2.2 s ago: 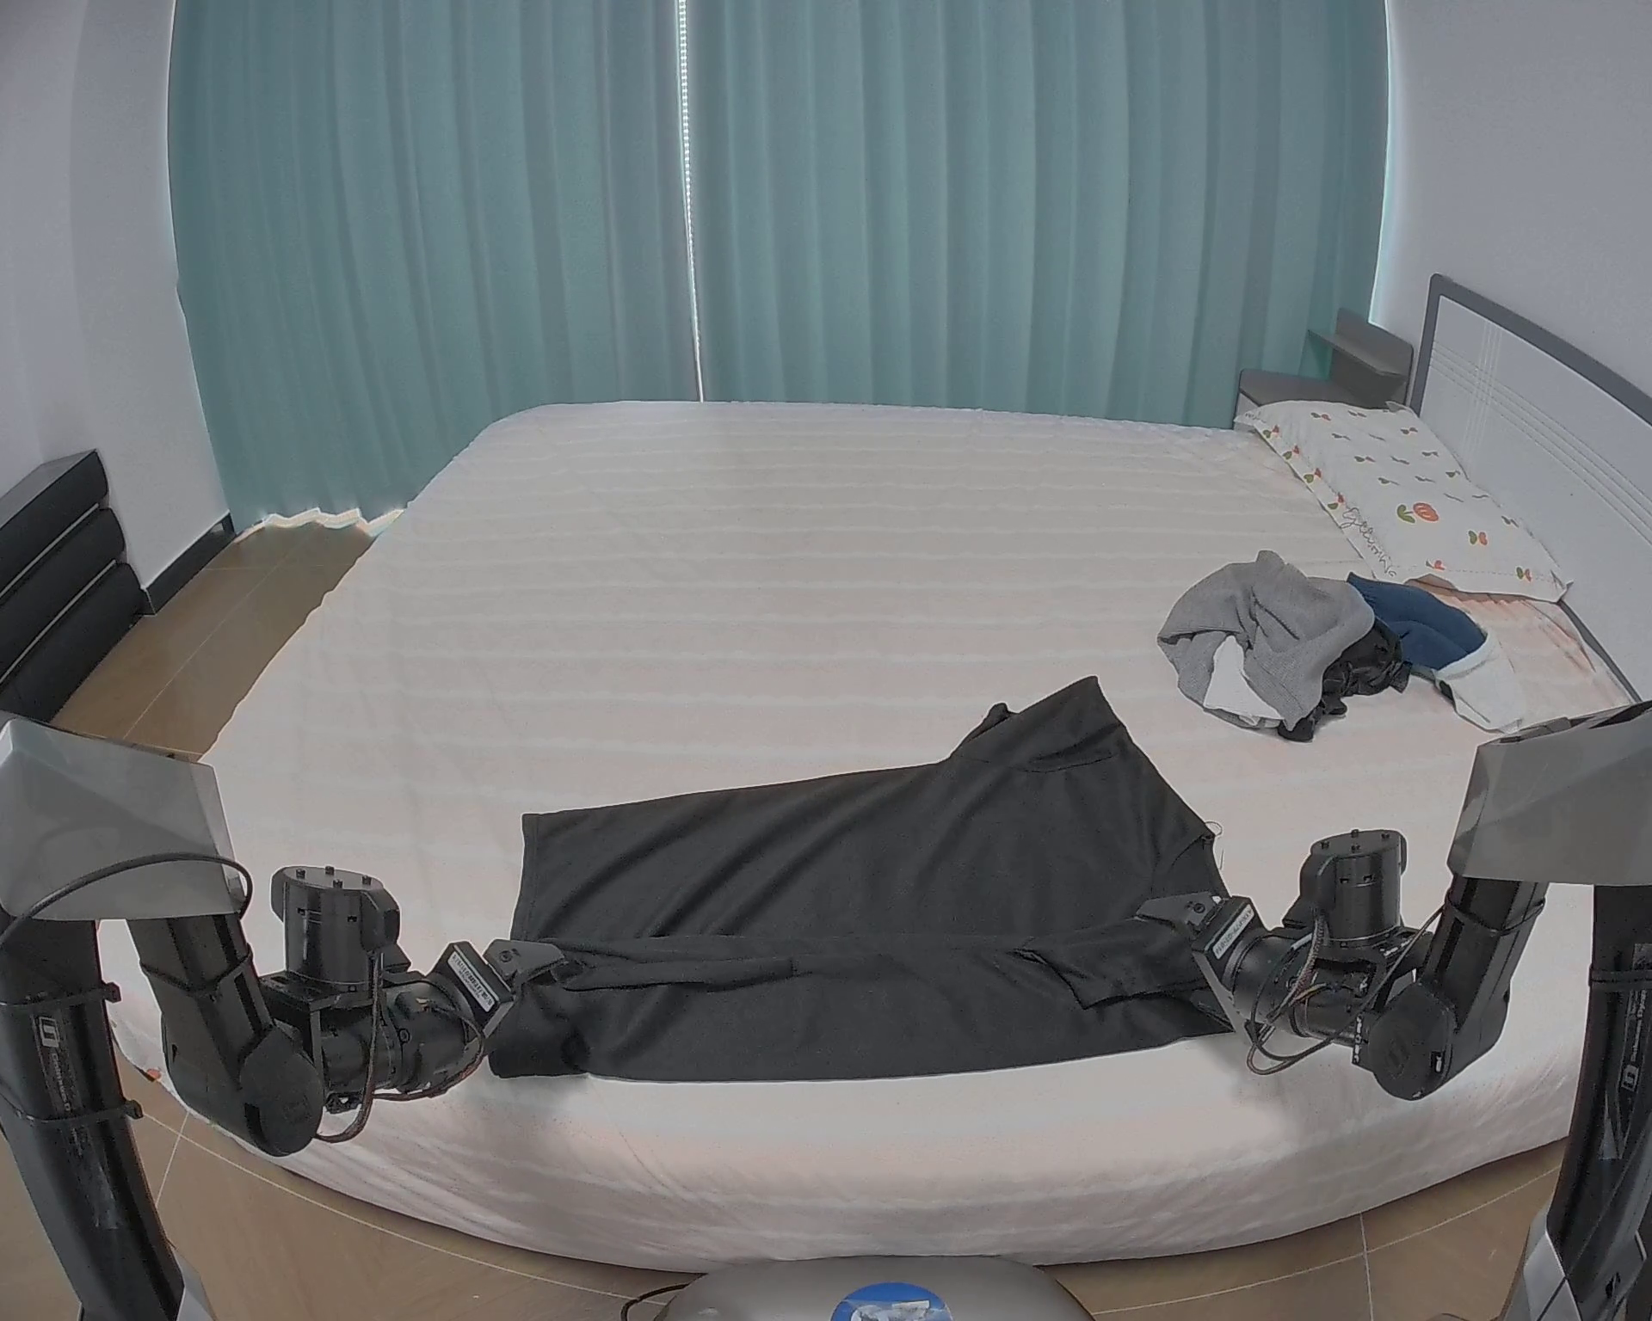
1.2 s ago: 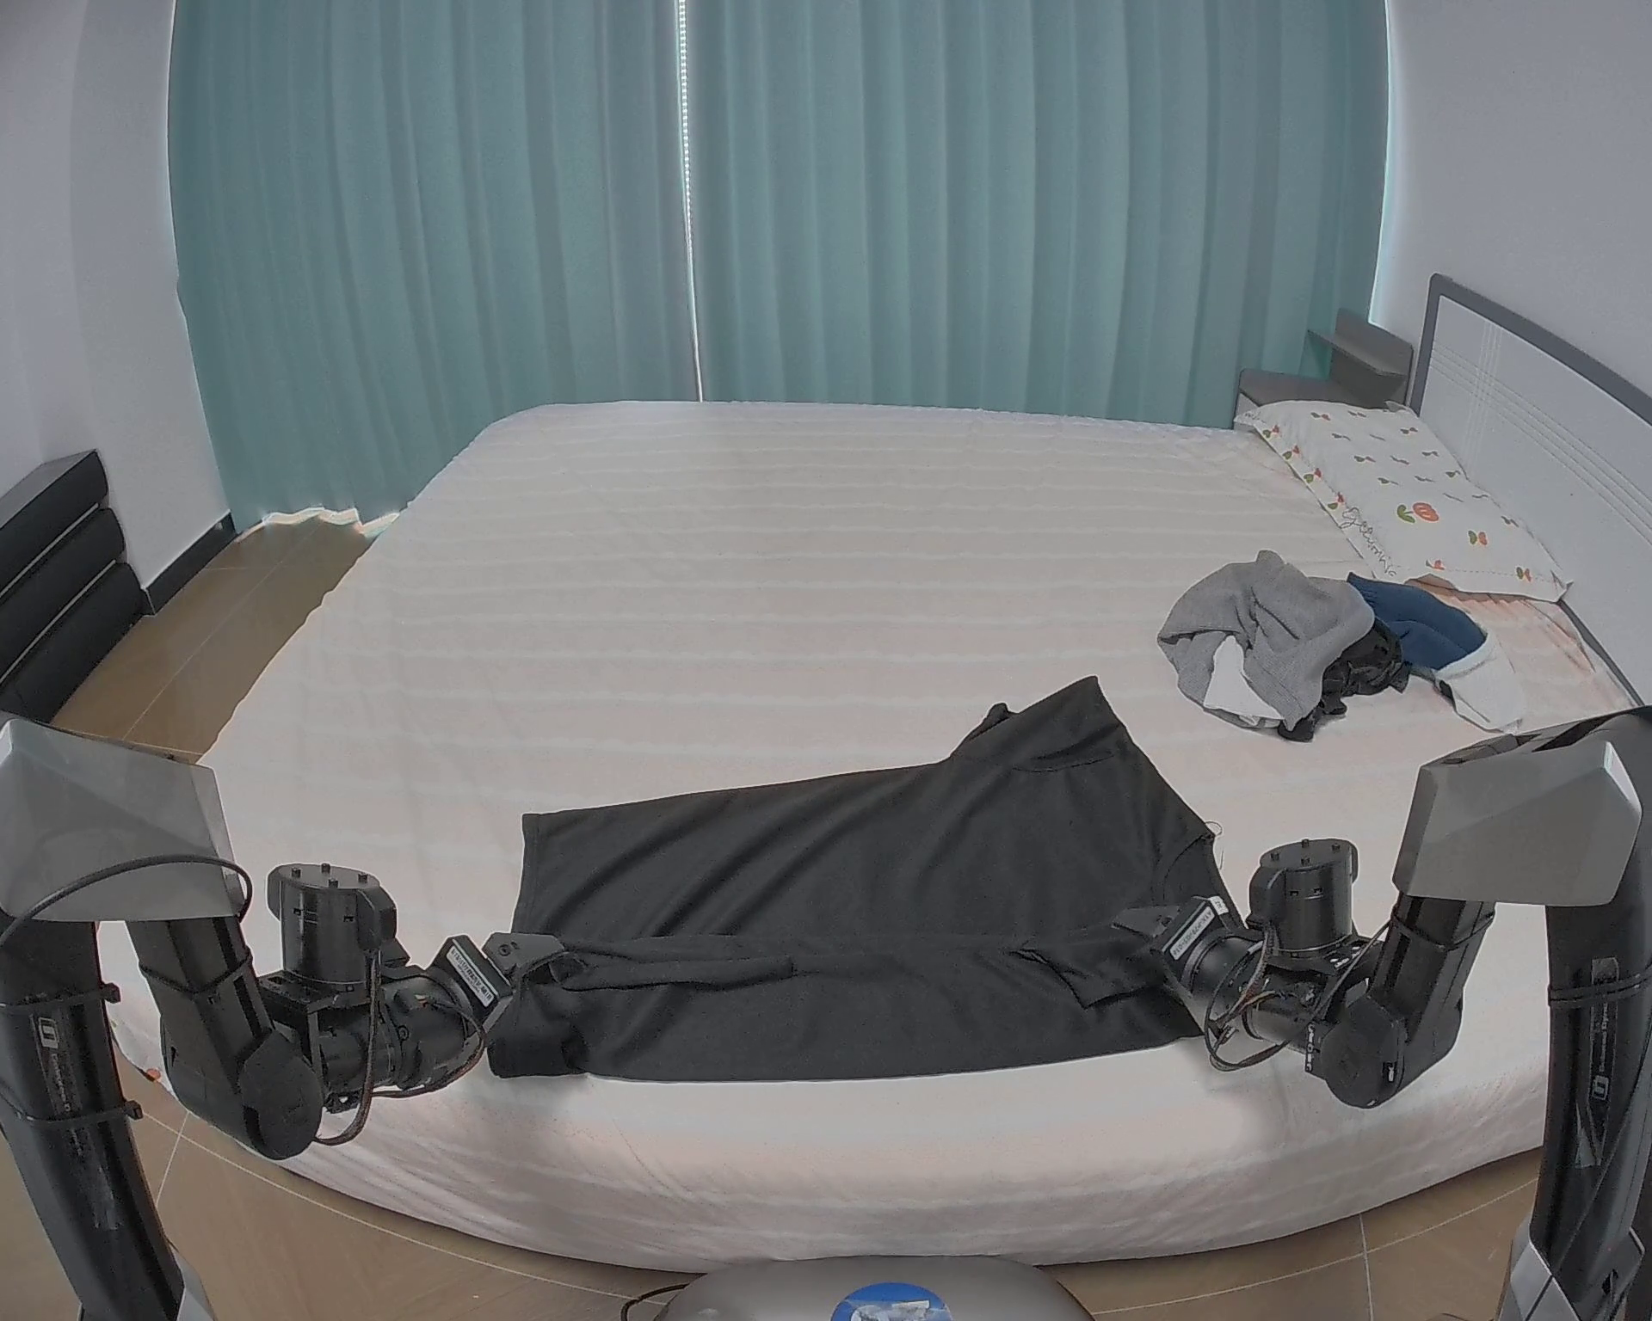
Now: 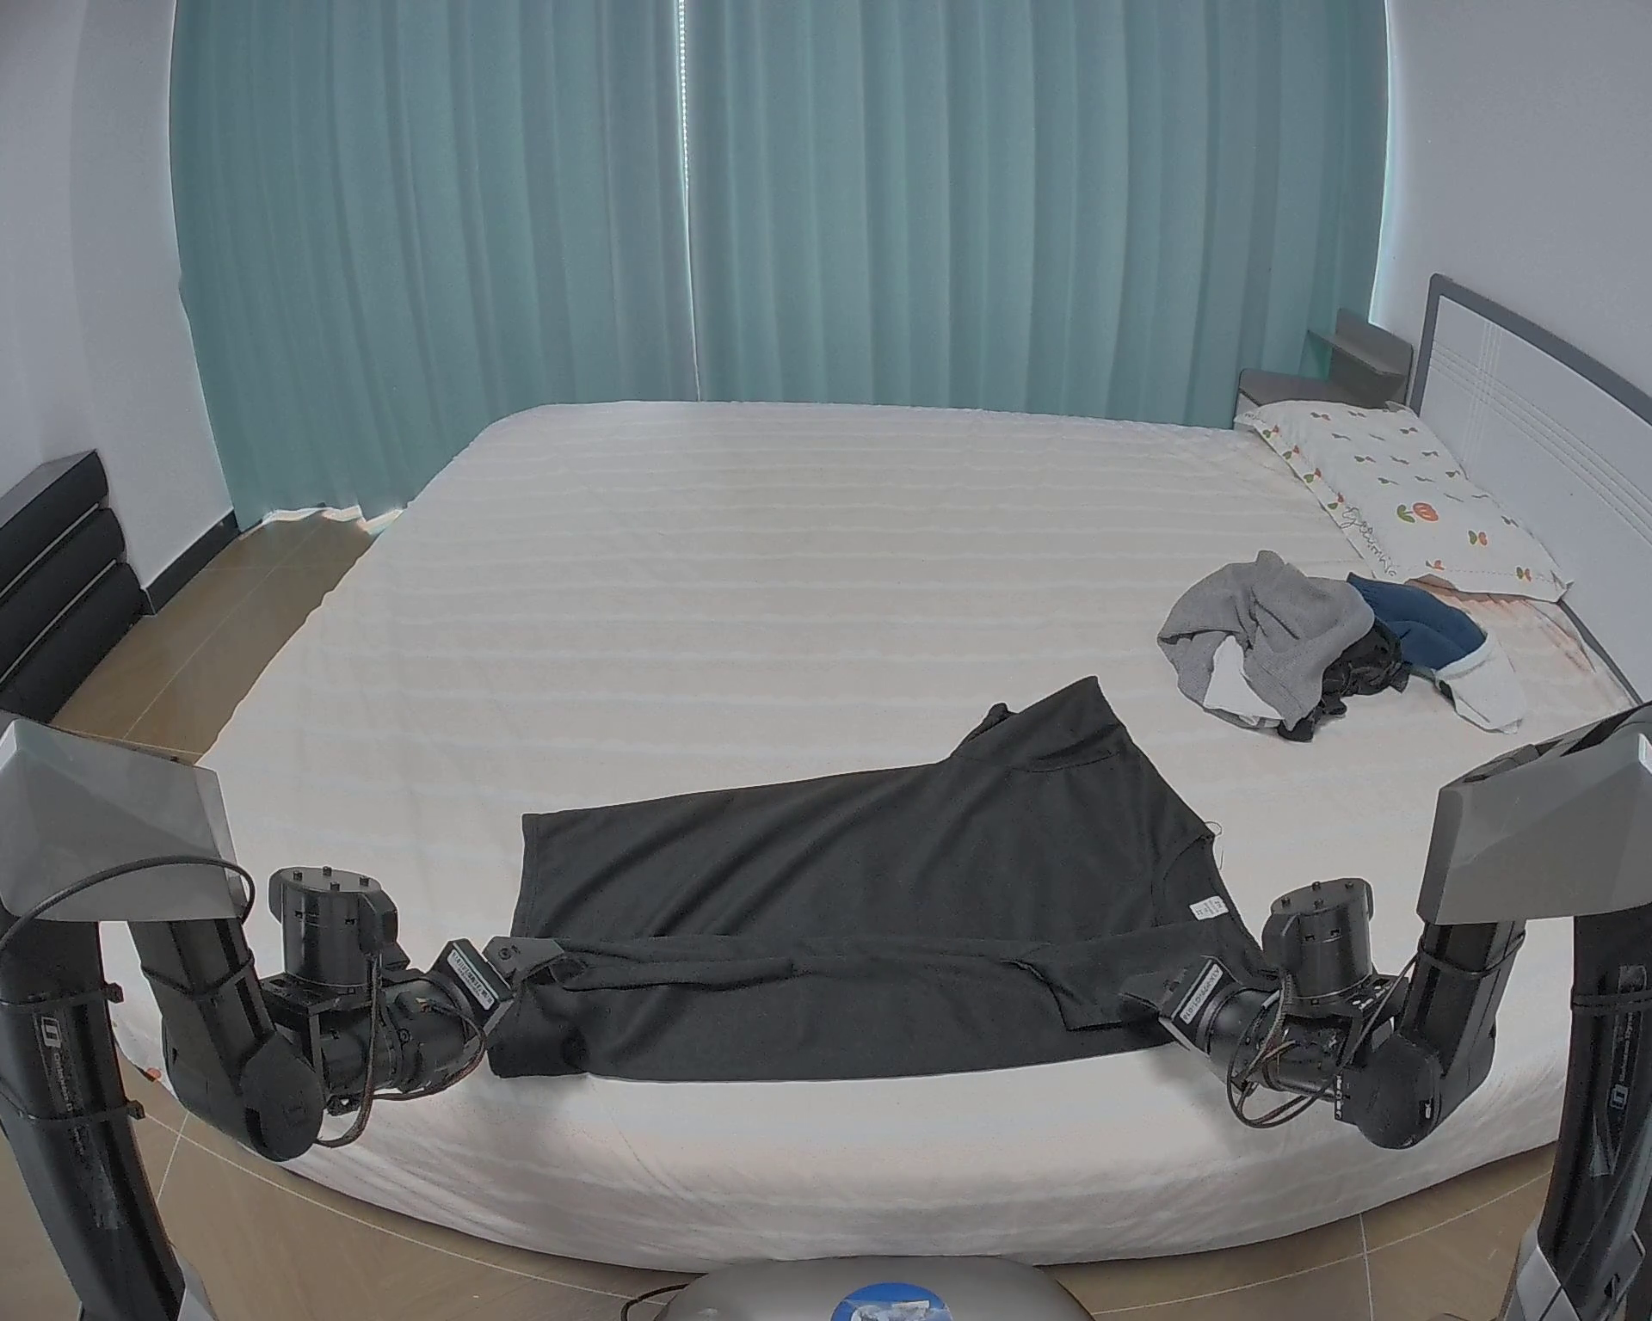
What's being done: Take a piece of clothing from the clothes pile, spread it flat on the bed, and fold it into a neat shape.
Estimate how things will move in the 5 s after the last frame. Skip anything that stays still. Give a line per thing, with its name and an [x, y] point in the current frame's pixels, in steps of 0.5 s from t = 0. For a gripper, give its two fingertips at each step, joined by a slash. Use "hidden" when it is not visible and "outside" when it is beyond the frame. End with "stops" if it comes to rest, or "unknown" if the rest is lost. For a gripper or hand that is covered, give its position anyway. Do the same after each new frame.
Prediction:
black shirt: [903, 913] [899, 912] [895, 911] [888, 915] [880, 940] [880, 972] stops
robot's left gripper: [494, 1034]/[557, 954] [496, 1038]/[566, 965] [511, 1047]/[585, 976] [512, 1047]/[588, 976] [514, 1027]/[592, 956] [459, 1007]/[528, 929] [435, 1043]/[505, 966] [458, 1012]/[488, 986] [463, 994]/[467, 990] stops
robot's right gripper: [1128, 970]/[1184, 1025] [1190, 868]/[1243, 947] [1201, 851]/[1245, 936] [1193, 865]/[1239, 949] [1187, 875]/[1234, 957] [1181, 899]/[1230, 976] [1189, 913]/[1234, 990] [1184, 924]/[1232, 997] [1188, 920]/[1235, 994] [1190, 910]/[1236, 976] [1166, 931]/[1220, 978]

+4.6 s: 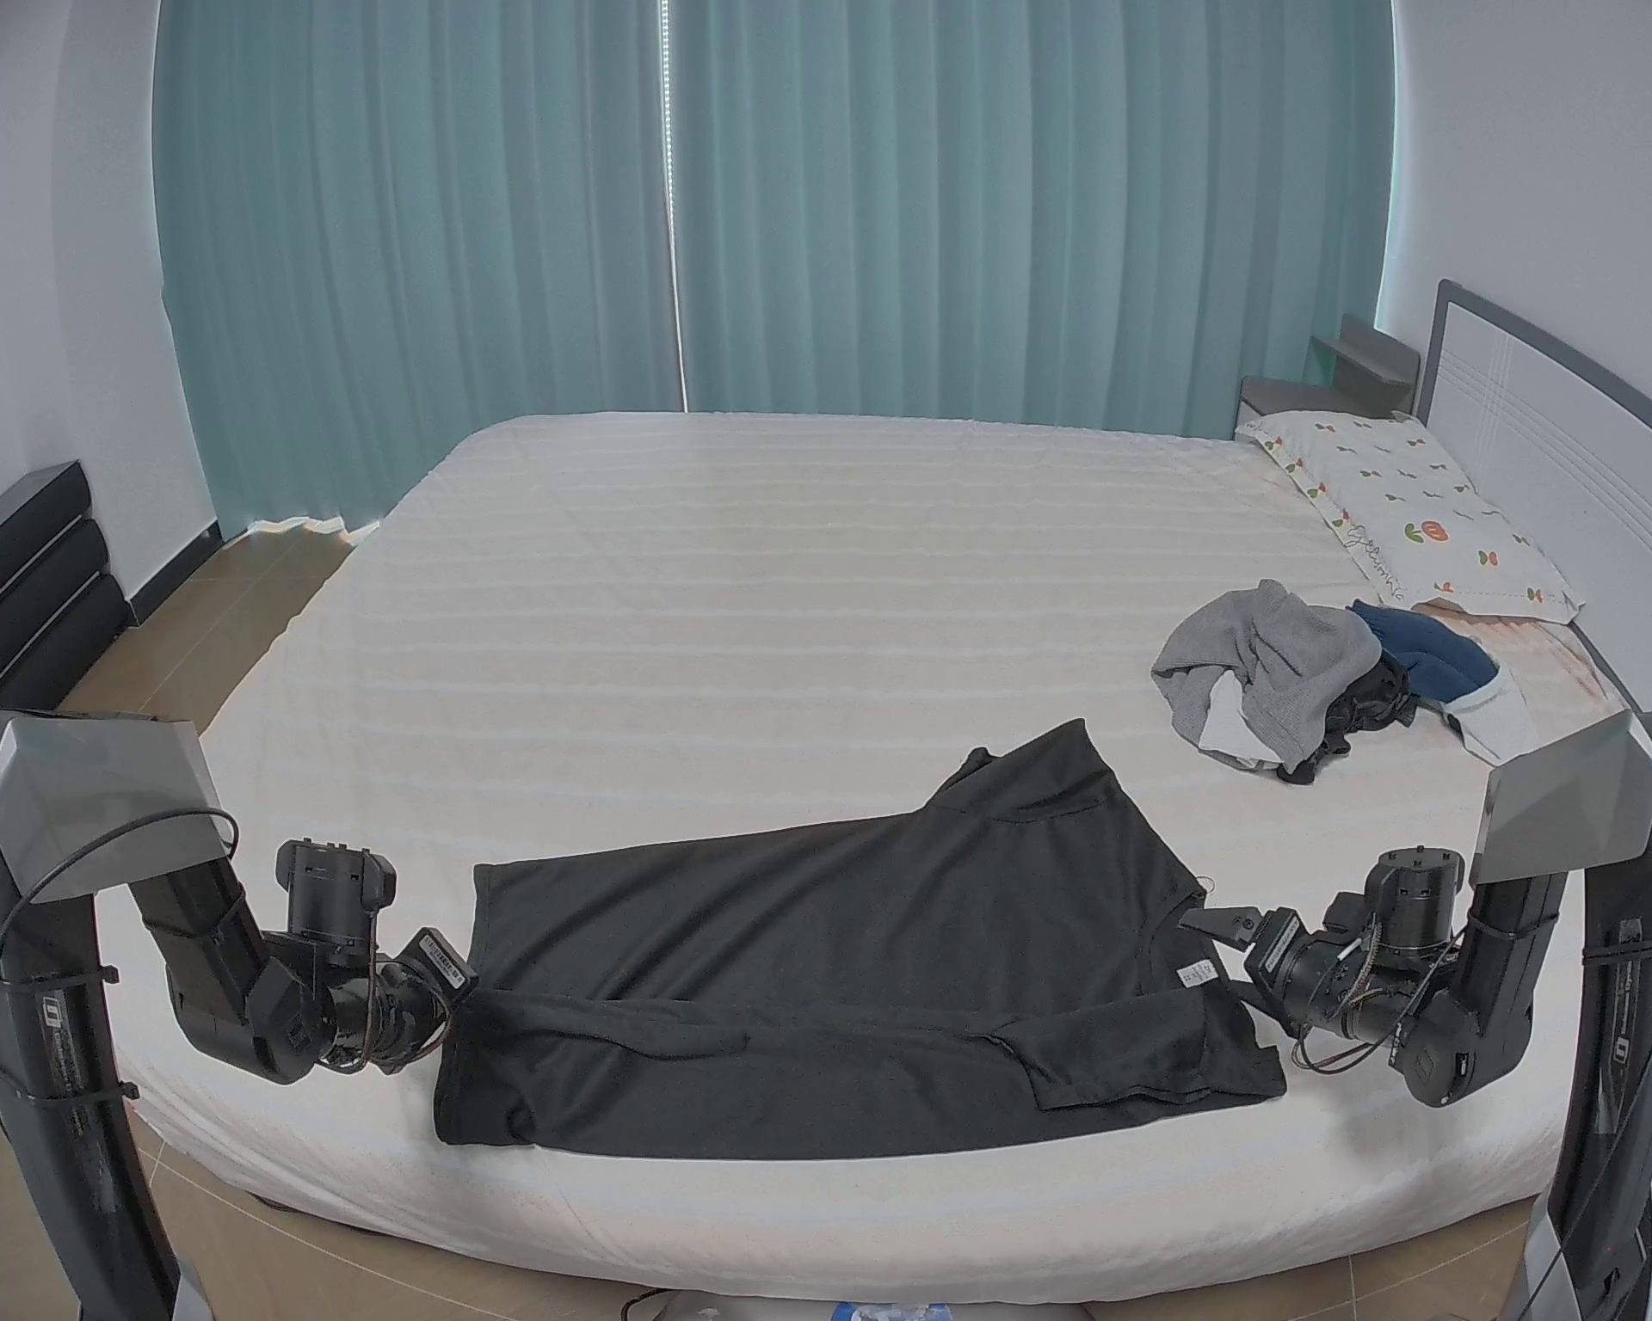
robot's left gripper: [460, 998]/[464, 994] [461, 998]/[465, 994] [461, 998]/[465, 994] [460, 999]/[463, 995] [437, 1011]/[441, 1006] [398, 1017]/[403, 1014] [371, 1050]/[377, 1048] [354, 1062]/[360, 1061] [362, 1066]/[368, 1064] [380, 1009]/[385, 1006] [437, 1015]/[442, 1011]
robot's right gripper: [1188, 910]/[1234, 975] [1160, 942]/[1215, 987] [1178, 972]/[1193, 984] [1197, 975]/[1200, 978] [1242, 948]/[1245, 951] [1293, 910]/[1295, 913] [1322, 915]/[1324, 917] [1334, 906]/[1337, 908] [1332, 911]/[1335, 913] [1305, 897]/[1307, 899] [1270, 902]/[1272, 904]

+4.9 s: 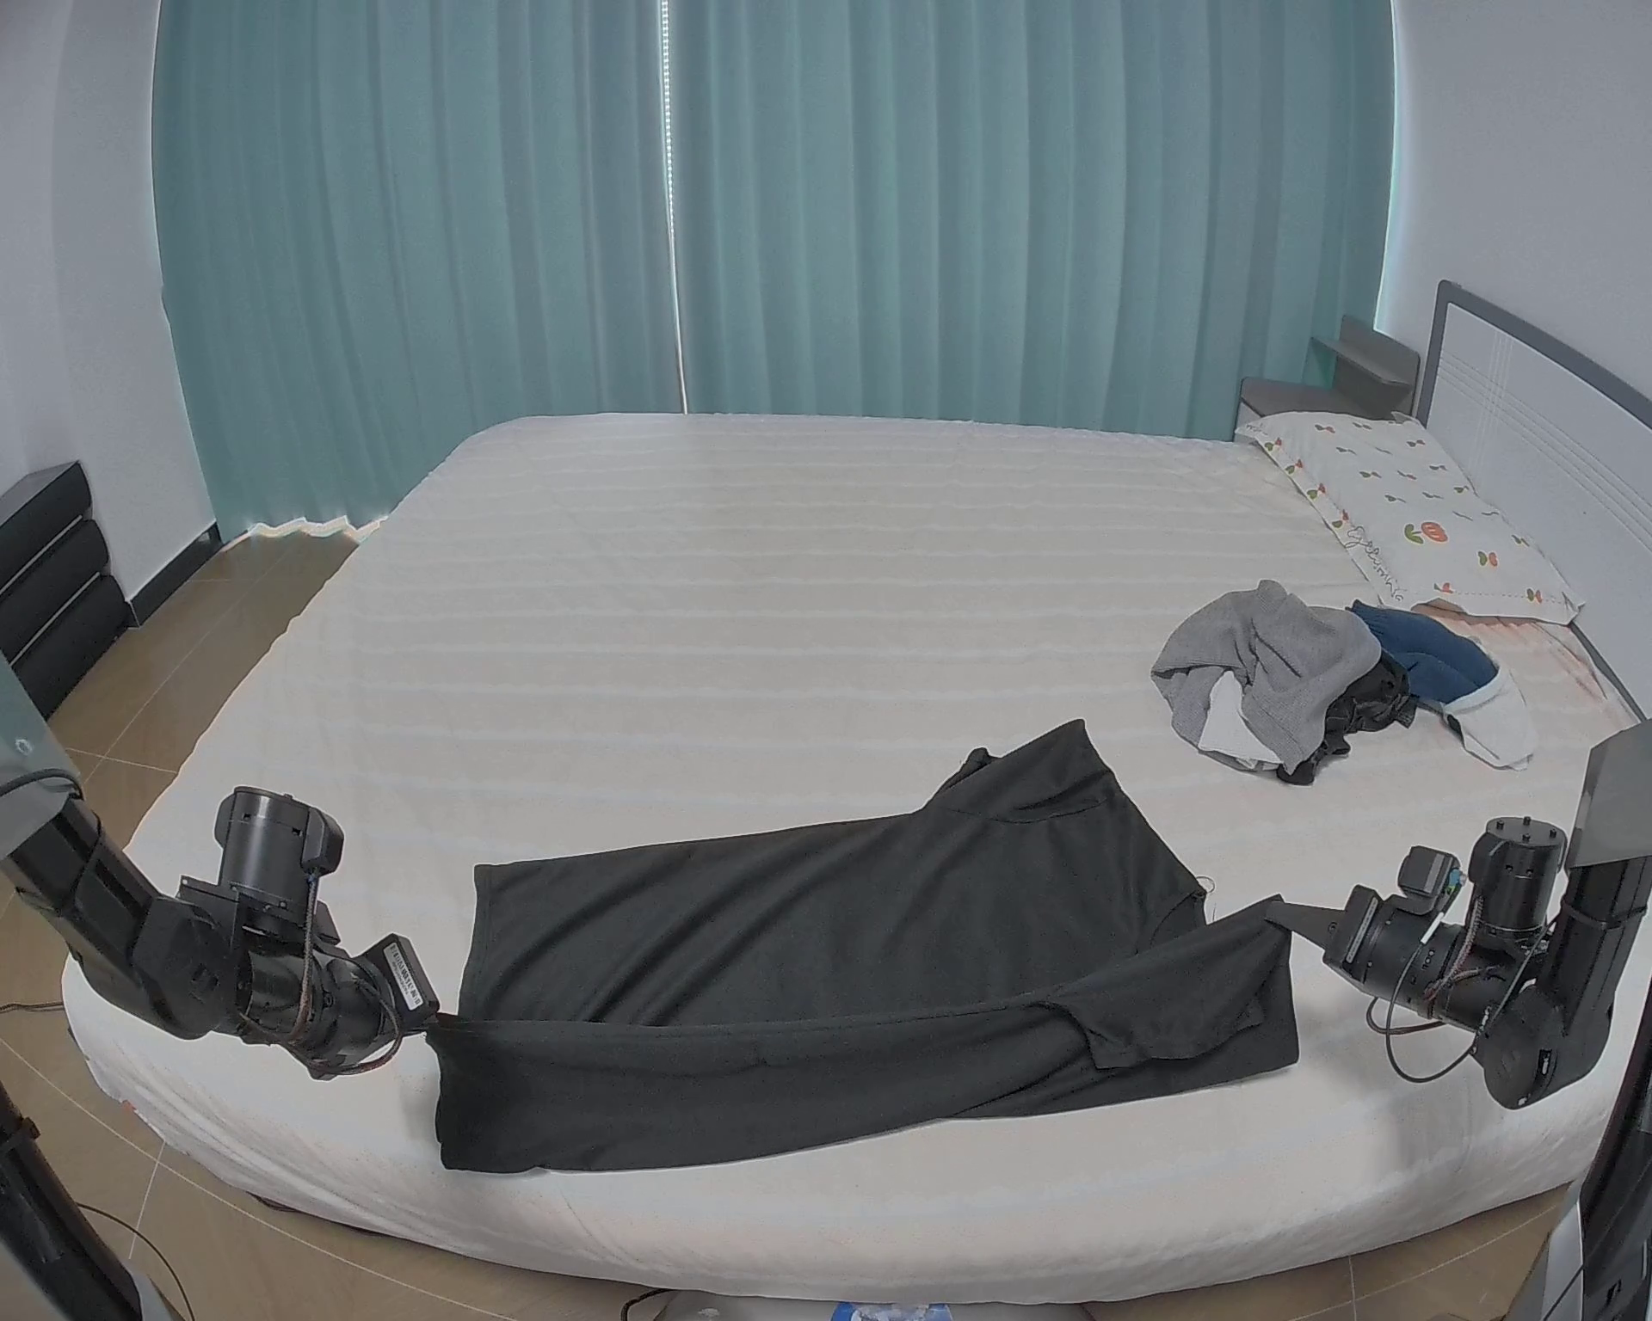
robot's left gripper: [428, 1025]/[433, 1022] [434, 1018]/[439, 1014] [378, 1037]/[384, 1034] [361, 1069]/[367, 1067] [360, 1092]/[366, 1090] [369, 1101]/[375, 1100] [407, 1049]/[413, 1047] [436, 1038]/[441, 1035] [450, 1047]/[455, 1044] [415, 1071]/[496, 1025] [403, 1069]/[484, 1002]
robot's right gripper: [1276, 899]/[1279, 901] [1256, 901]/[1258, 903] [1292, 910]/[1295, 912] [1336, 921]/[1339, 922] [1329, 971]/[1333, 972] [1323, 994]/[1326, 994] [1287, 969]/[1290, 969] [1249, 955]/[1253, 956] [1232, 932]/[1236, 933] [1194, 936]/[1241, 958] [1204, 897]/[1240, 967]

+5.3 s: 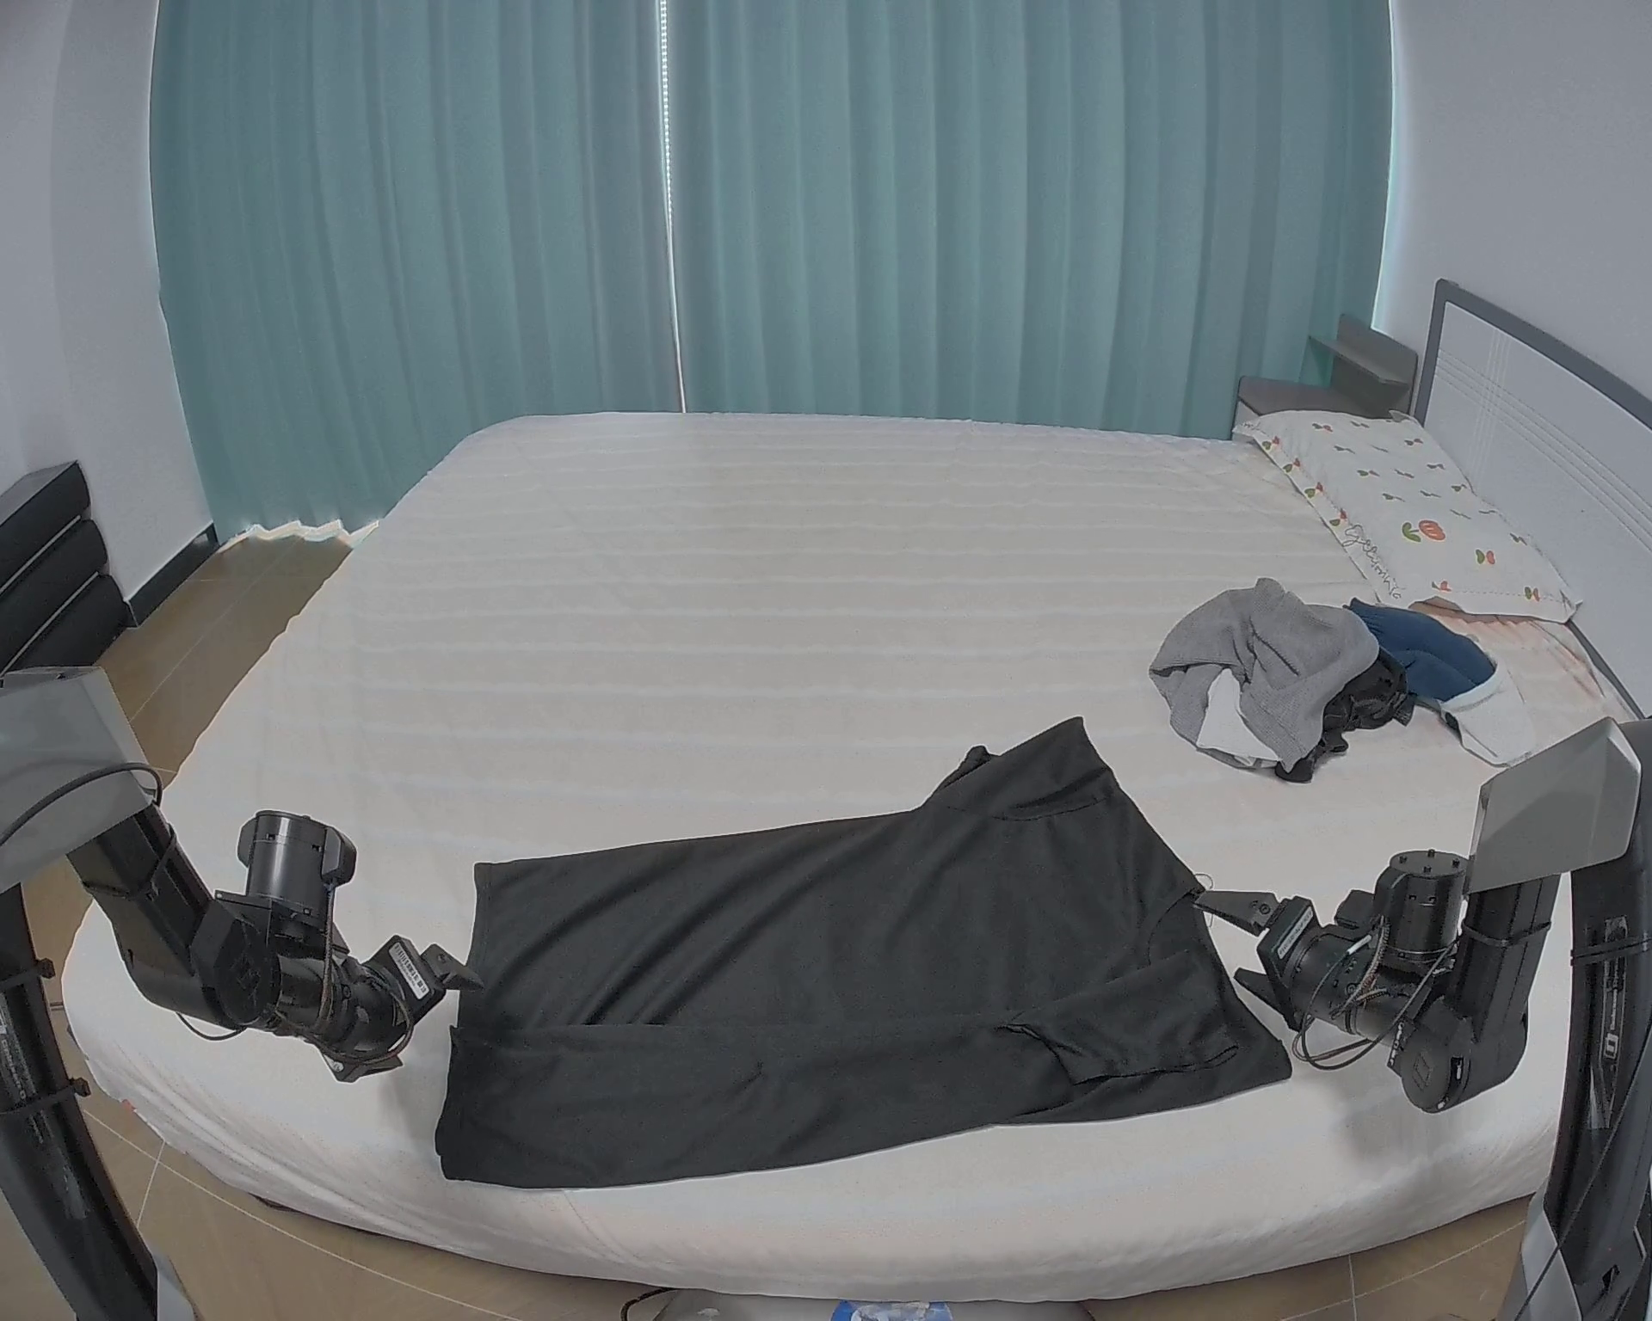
black shirt: [870, 986] [855, 988] [844, 1003] stops
robot's left gripper: [399, 1058]/[477, 988] [388, 1020]/[461, 943] [384, 1003]/[451, 920] [387, 945]/[452, 862] [435, 882]/[499, 813] [436, 900]/[505, 841] [470, 881]/[475, 876] [464, 885]/[467, 881] stops
robot's right gripper: [1209, 889]/[1244, 961] [1210, 886]/[1245, 959] [1208, 890]/[1243, 962] [1206, 893]/[1241, 964] [1201, 896]/[1237, 967] [1198, 900]/[1235, 970] [1195, 889]/[1232, 959] [1152, 824]/[1202, 888] [1063, 745]/[1139, 775] [1024, 747]/[1102, 768] [1067, 754]/[1071, 755]

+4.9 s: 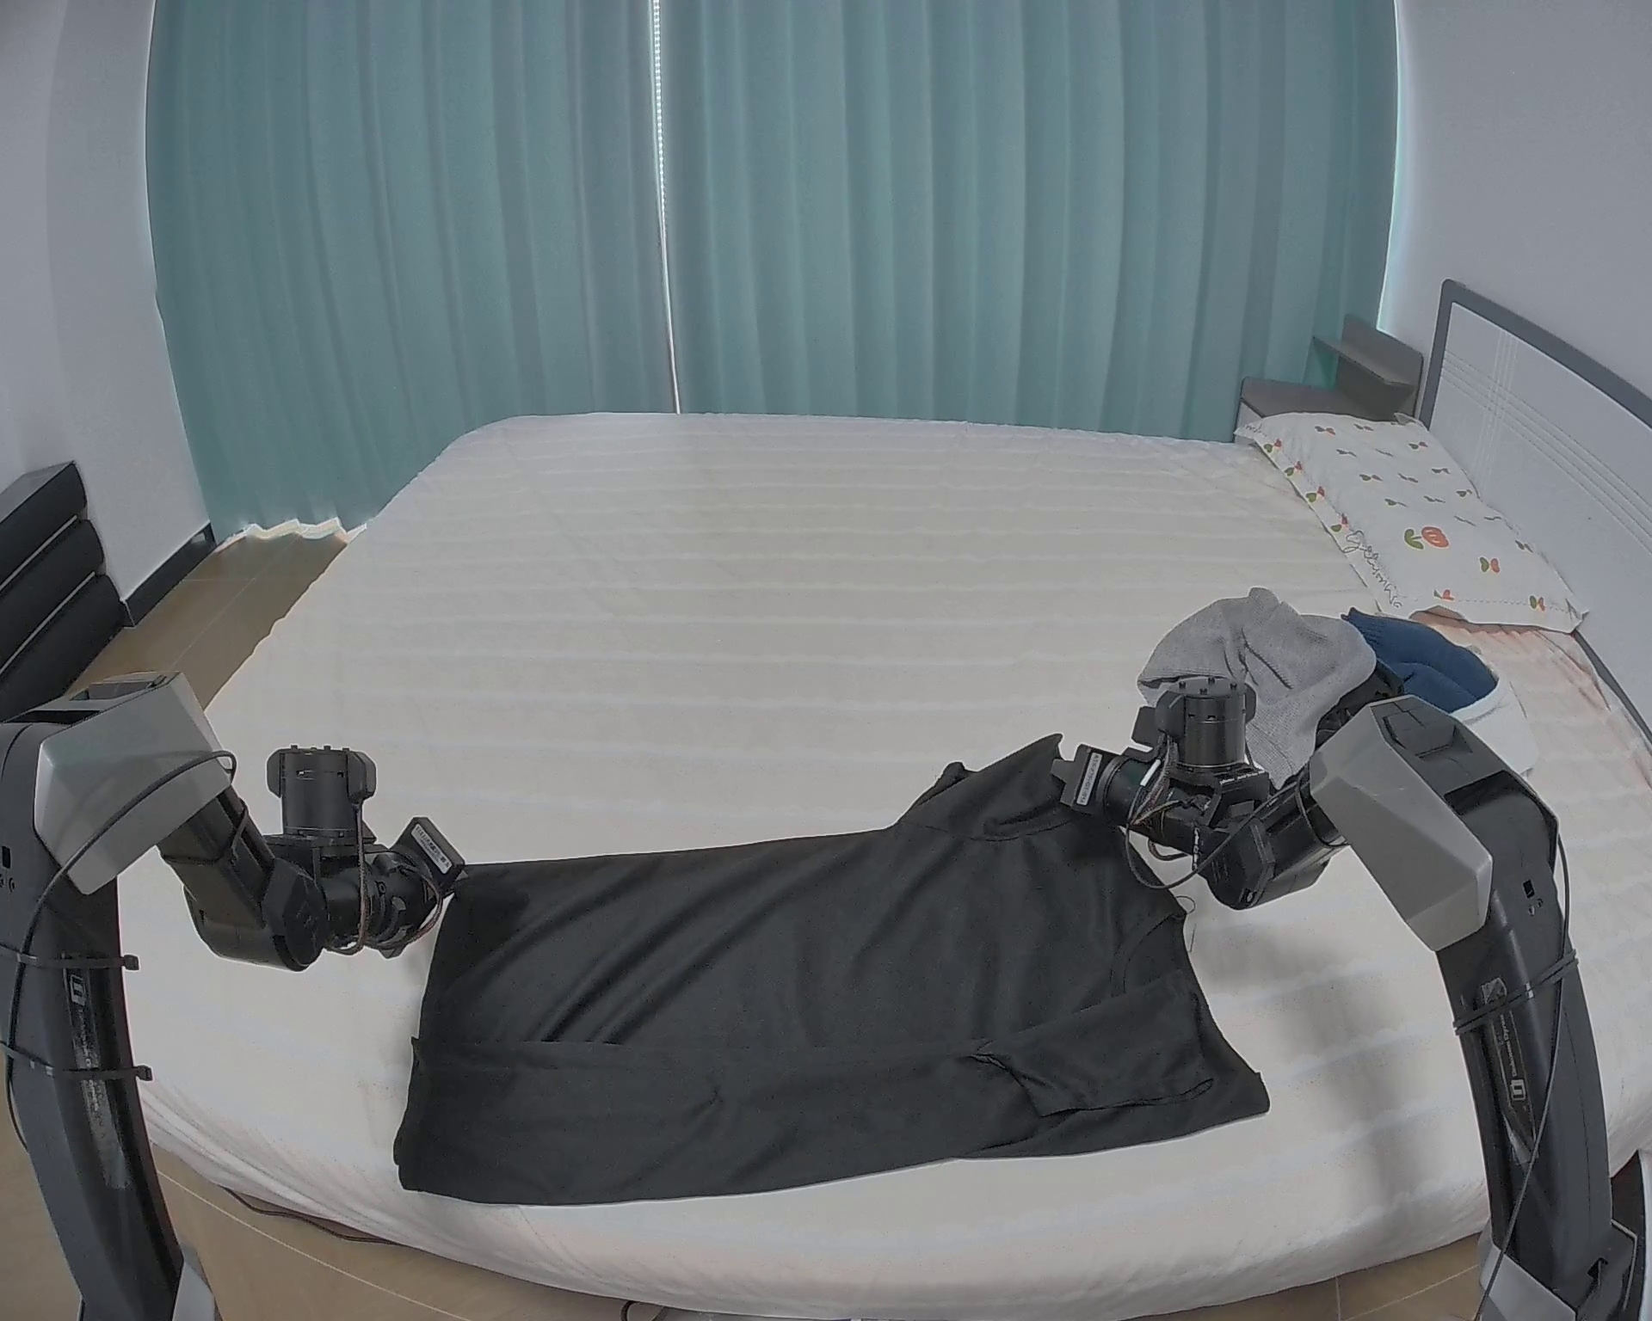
black shirt: [842, 1006] [839, 996] [831, 973] [831, 967] [831, 966] [829, 986] [825, 1016] [824, 1038] stops
robot's left gripper: [459, 882]/[462, 877] [436, 850]/[439, 845] [403, 821]/[406, 816] [405, 817]/[408, 813] [400, 807]/[403, 802] [399, 825]/[402, 821] [398, 880]/[402, 876] [406, 982]/[411, 979] [417, 1058]/[422, 1056] [392, 1088]/[478, 1063] [383, 1036]/[460, 974]
robot's right gripper: [1063, 756]/[1069, 758] [1083, 721]/[1087, 723] [1111, 688]/[1115, 690] [1130, 674]/[1134, 676] [1123, 689]/[1127, 691] [1132, 718]/[1135, 721] [1143, 779]/[1147, 781] [1174, 900]/[1179, 901] [1182, 978]/[1187, 978] [1165, 977]/[1196, 978] [1166, 855]/[1227, 897]

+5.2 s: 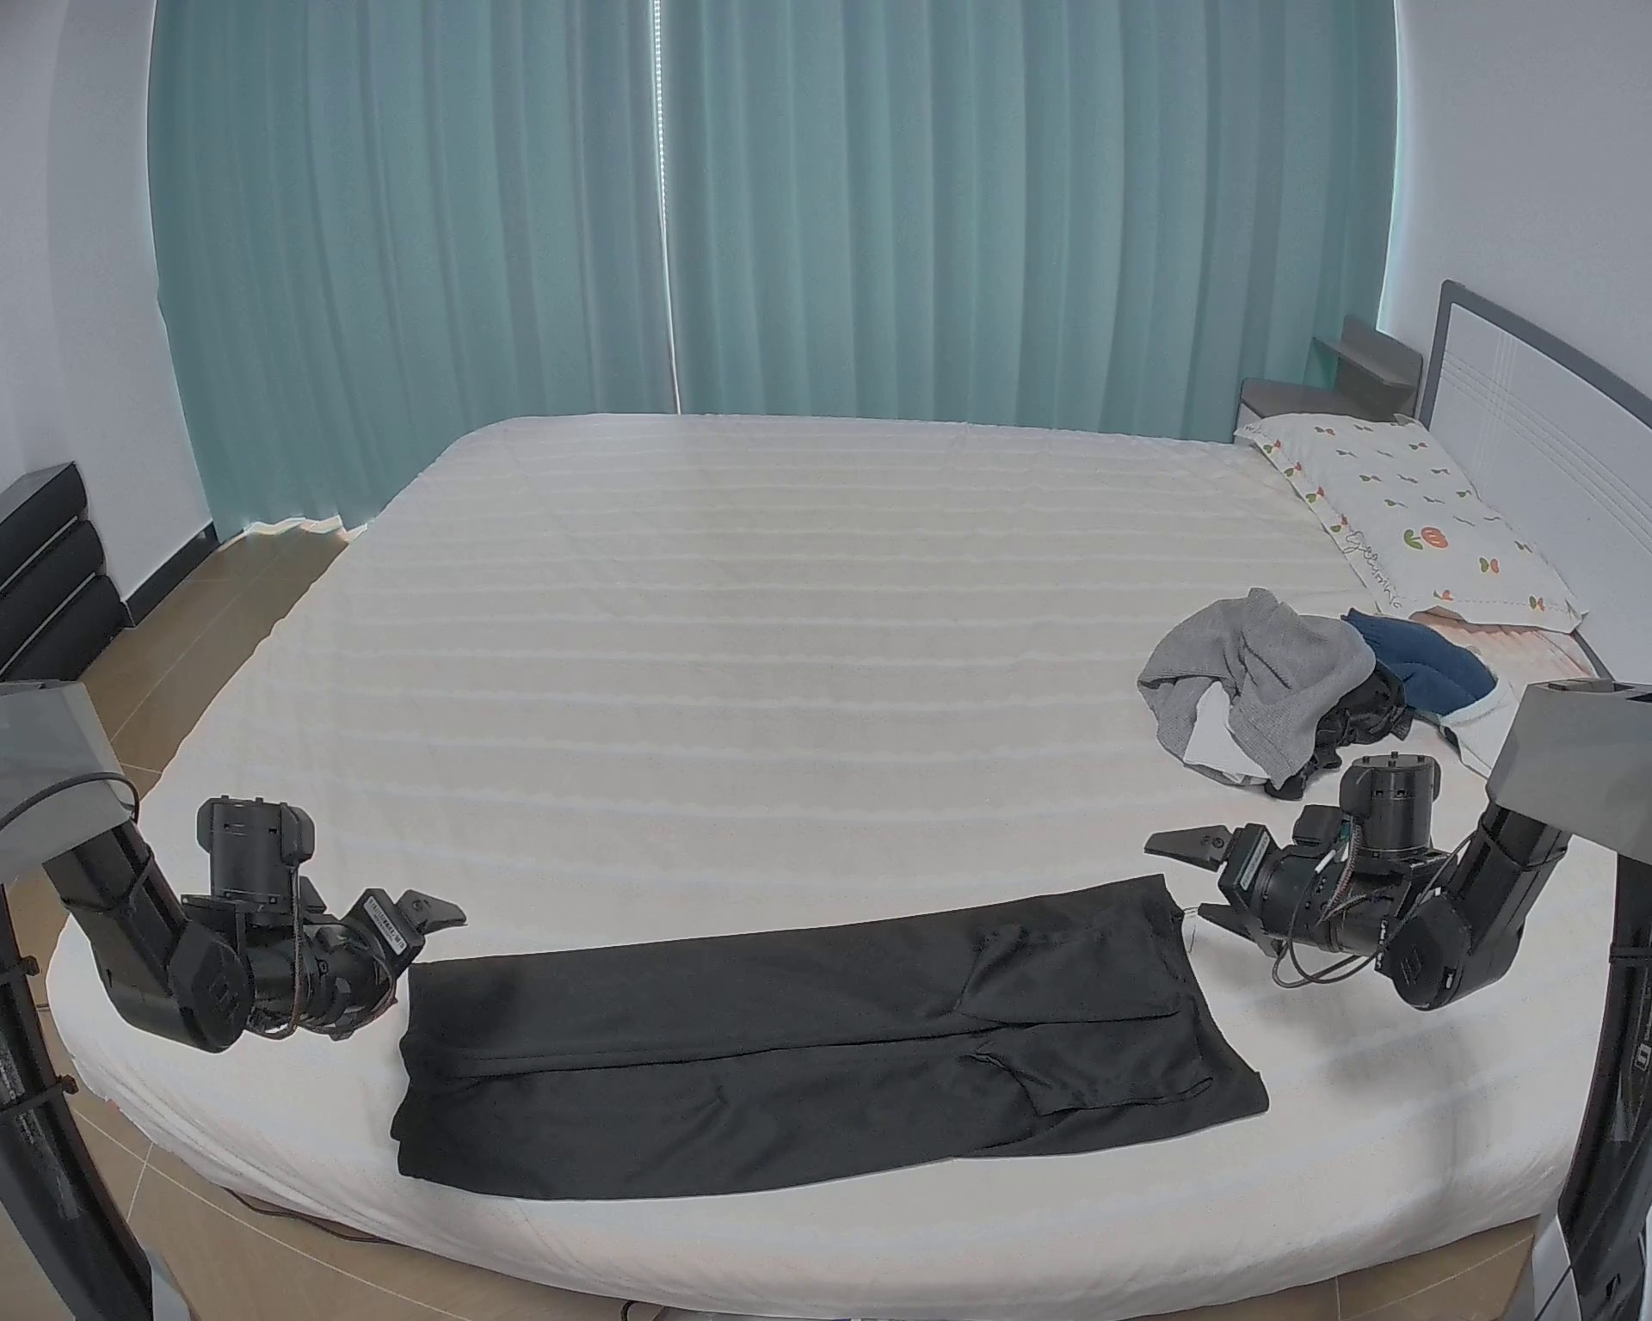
robot's left gripper: [396, 996]/[463, 918] [414, 1023]/[475, 940] [397, 998]/[457, 915] [416, 954]/[489, 893] [407, 994]/[478, 931] [407, 992]/[478, 926] [436, 957]/[440, 953] [425, 920]/[428, 915] stops
robot's right gripper: [1154, 829]/[1203, 896] [1142, 848]/[1182, 917] [1142, 861]/[1182, 929] [1132, 869]/[1174, 934] [1128, 877]/[1171, 941] [1126, 880]/[1170, 942] [1117, 857]/[1161, 917] [1123, 841]/[1166, 902] [1129, 857]/[1176, 914] [1124, 863]/[1172, 918] [1156, 875]/[1158, 878]

